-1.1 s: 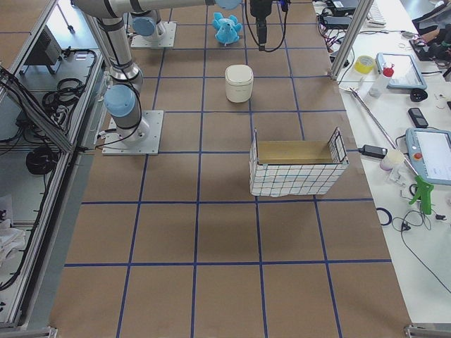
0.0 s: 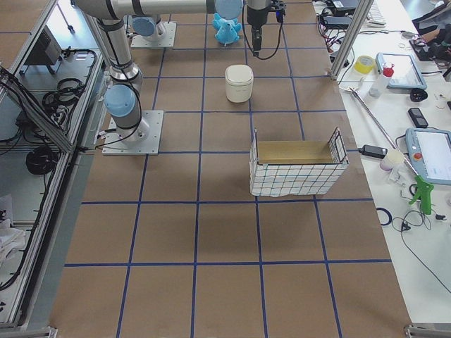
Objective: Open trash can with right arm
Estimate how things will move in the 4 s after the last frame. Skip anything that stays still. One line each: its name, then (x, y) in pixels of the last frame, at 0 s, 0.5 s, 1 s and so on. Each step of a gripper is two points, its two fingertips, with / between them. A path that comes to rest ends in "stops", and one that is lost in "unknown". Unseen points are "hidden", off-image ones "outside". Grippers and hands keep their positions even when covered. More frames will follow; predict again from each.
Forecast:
cream trash can lid: (239, 73) (239, 73) (239, 73) (239, 71) (238, 70) (238, 68) (238, 62) stops
black gripper: (256, 56)/(256, 56) (248, 60)/(248, 60) (241, 71)/(242, 71) (241, 73)/(242, 73) (243, 73)/(243, 73) (244, 72)/(245, 72) (258, 57)/(259, 57) stops

